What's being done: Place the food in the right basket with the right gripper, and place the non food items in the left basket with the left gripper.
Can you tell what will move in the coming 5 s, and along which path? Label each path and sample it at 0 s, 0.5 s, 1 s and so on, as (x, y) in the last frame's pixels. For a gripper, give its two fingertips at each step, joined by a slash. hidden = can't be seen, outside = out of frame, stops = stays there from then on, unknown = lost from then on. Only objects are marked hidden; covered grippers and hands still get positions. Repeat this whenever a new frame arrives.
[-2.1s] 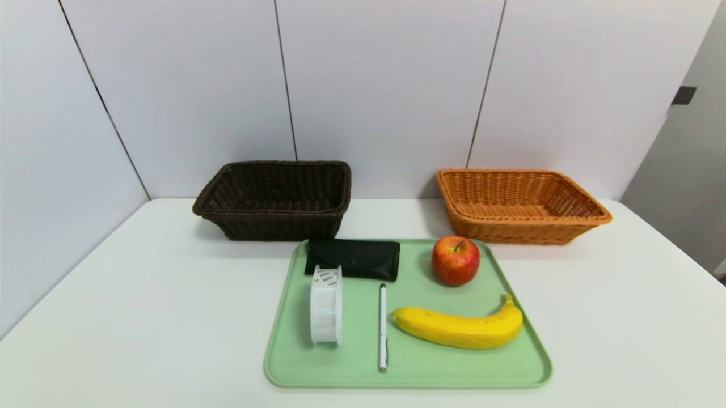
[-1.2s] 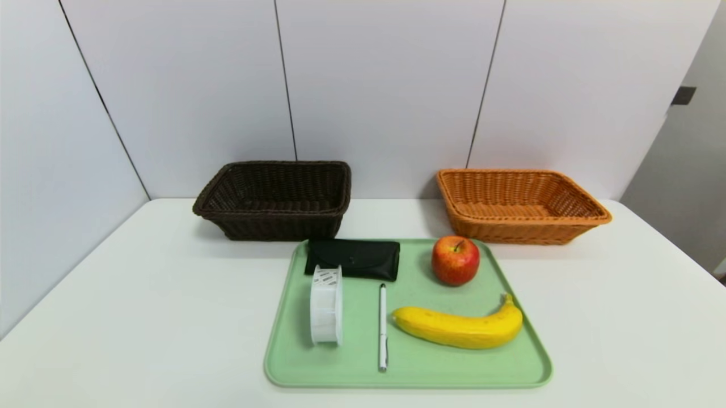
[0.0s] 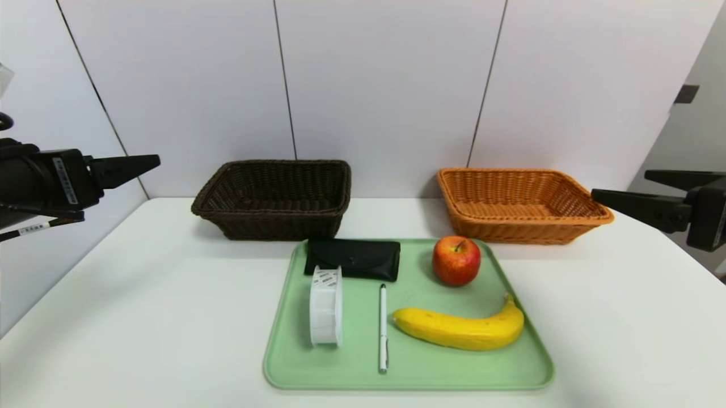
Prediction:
robot's left gripper: (94, 164)/(155, 160) (107, 166)/(166, 162) (114, 167)/(173, 168) (120, 165)/(179, 171) (126, 165)/(184, 171) (124, 166)/(183, 172) (120, 162)/(179, 168) stops
robot's right gripper: (596, 196)/(646, 177) (561, 177)/(596, 149) (541, 263)/(544, 210) (512, 317)/(505, 253) (500, 356)/(490, 287) (507, 373)/(495, 301) (481, 381)/(474, 310) (472, 385)/(466, 316) (468, 384)/(464, 317) (472, 374)/(468, 309) (468, 377)/(465, 313)

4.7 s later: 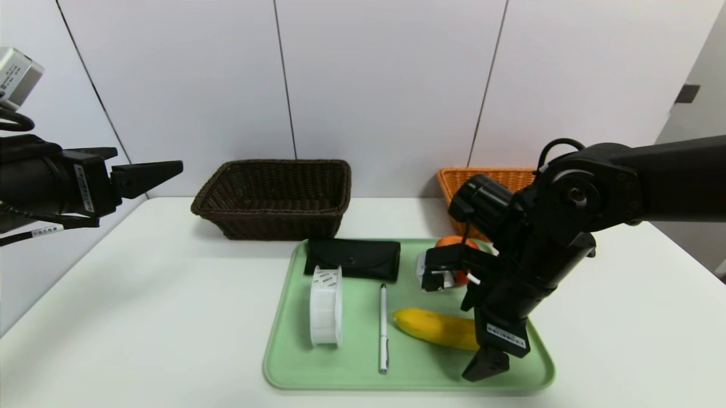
yellow banana: (461, 329) (461, 329) (461, 329) (466, 336) (484, 295) (509, 230) (534, 165) (538, 156) (534, 167) (531, 179) (527, 187)
robot's left gripper: (118, 156)/(178, 165) (119, 157)/(179, 166) (119, 155)/(179, 165) (120, 155)/(180, 164) (121, 153)/(181, 162) (121, 154)/(181, 160) (119, 153)/(178, 155) (119, 150)/(178, 151) stops
robot's right gripper: (470, 375)/(467, 310) (465, 379)/(462, 315) (461, 365)/(459, 329) (462, 359)/(461, 342) (450, 328)/(450, 312) (448, 226)/(453, 213) (508, 148)/(519, 144) (527, 152)/(536, 147) (514, 164)/(521, 158) (520, 183)/(526, 177) (516, 194)/(521, 187)

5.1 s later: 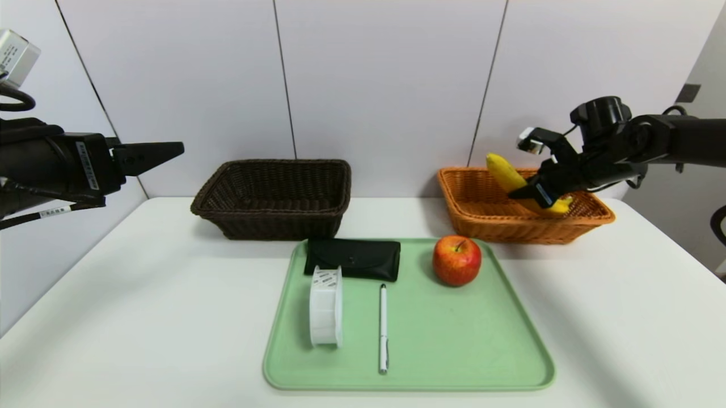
yellow banana: (526, 189) (521, 192) (513, 207) stops
robot's right gripper: (514, 195)/(519, 188) (511, 199)/(518, 190) (505, 202)/(521, 183) (492, 169)/(514, 145) (445, 168)/(481, 147) (444, 213)/(505, 201) (434, 234)/(501, 235) (443, 245)/(507, 246) (434, 246)/(493, 248) (435, 248)/(492, 250) (431, 257)/(486, 259)

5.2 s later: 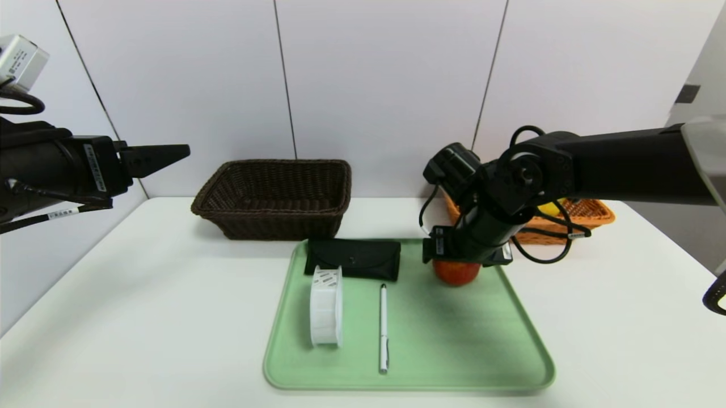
red apple: (456, 261) (459, 245) (462, 228) (487, 195) (539, 153) (552, 155) (535, 170) (527, 182) (527, 191) (530, 198) (533, 201)
robot's left gripper: (128, 149)/(185, 150) (127, 149)/(184, 149) (125, 148)/(183, 148) (126, 149)/(183, 149) (133, 159)/(189, 157) (145, 173)/(199, 168) (148, 179)/(201, 173) stops
robot's right gripper: (430, 261)/(485, 262) (435, 261)/(476, 262) (439, 260)/(478, 260) (456, 192)/(499, 187) (525, 152)/(567, 150) (539, 154)/(577, 153) (522, 172)/(555, 170) (513, 185)/(543, 183) (510, 186)/(545, 184) (509, 181)/(550, 178) (533, 148)/(585, 145)

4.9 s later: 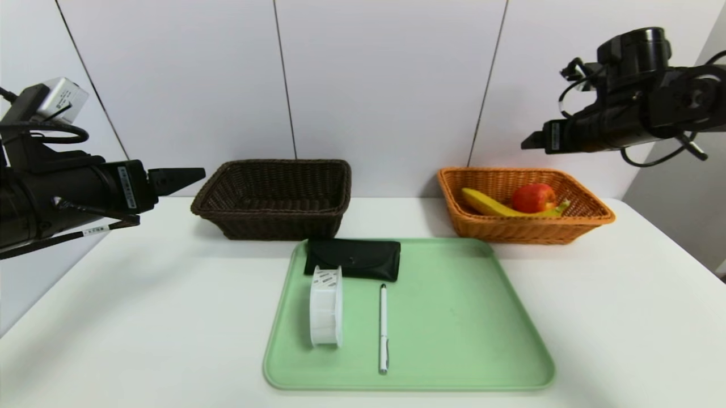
robot's left gripper: (146, 177)/(200, 172) (146, 193)/(200, 188) (146, 199)/(200, 194) (179, 159)/(243, 149) (223, 230)/(299, 249) (273, 238)/(351, 262) (276, 260)/(350, 290) (293, 266)/(365, 292) (292, 270)/(360, 292) (290, 275)/(356, 291) (293, 279)/(357, 296)
robot's right gripper: (527, 148)/(577, 145) (585, 204)/(650, 200) (620, 241)/(694, 239) (621, 249)/(694, 246) (619, 266)/(692, 259) (619, 287)/(691, 277) (614, 302)/(684, 288) (613, 305)/(683, 292) (612, 310)/(682, 294) (613, 314)/(682, 298) (611, 316)/(680, 300)

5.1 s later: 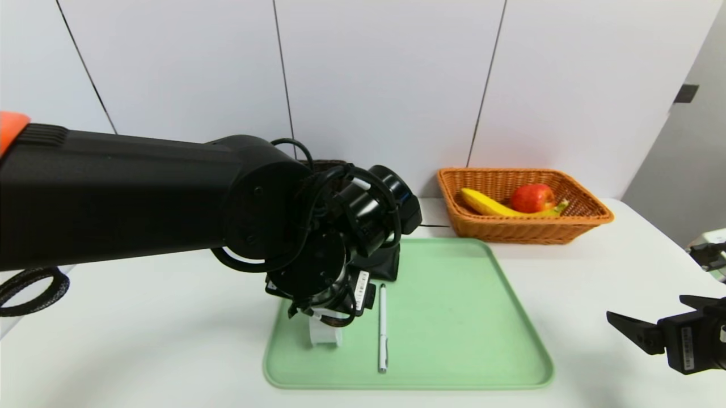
white tape roll: (327, 306) (327, 306) (324, 308) (322, 268) (283, 201) (246, 158) (238, 162) (233, 176) (235, 184) stops
robot's left gripper: (293, 280)/(357, 297) (311, 284)/(341, 292) (317, 286)/(335, 291) (308, 247)/(328, 252) (262, 183)/(283, 185) (224, 137)/(241, 138) (223, 147)/(238, 148) (219, 166)/(232, 167) stops

